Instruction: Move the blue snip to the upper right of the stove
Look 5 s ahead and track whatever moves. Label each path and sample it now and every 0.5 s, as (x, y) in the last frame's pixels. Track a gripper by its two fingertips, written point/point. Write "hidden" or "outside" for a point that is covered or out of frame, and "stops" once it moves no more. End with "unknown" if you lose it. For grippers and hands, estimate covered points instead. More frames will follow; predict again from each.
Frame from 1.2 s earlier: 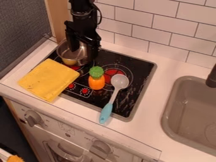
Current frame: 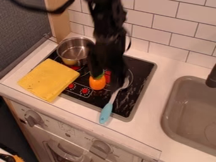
spoon with blue handle: (114, 97) (114, 97) (115, 97) (120, 96) (129, 94) (142, 74) (147, 67) (148, 64) stops
black robot gripper: (96, 77)/(115, 89) (98, 89)/(113, 99) (99, 102)/(111, 110) (106, 106)/(115, 113) (115, 105)/(124, 112) (131, 81)/(140, 87) (136, 72)/(146, 77) (132, 69)/(149, 75) (127, 62)/(146, 70) (123, 54)/(143, 63) (120, 49)/(140, 59)

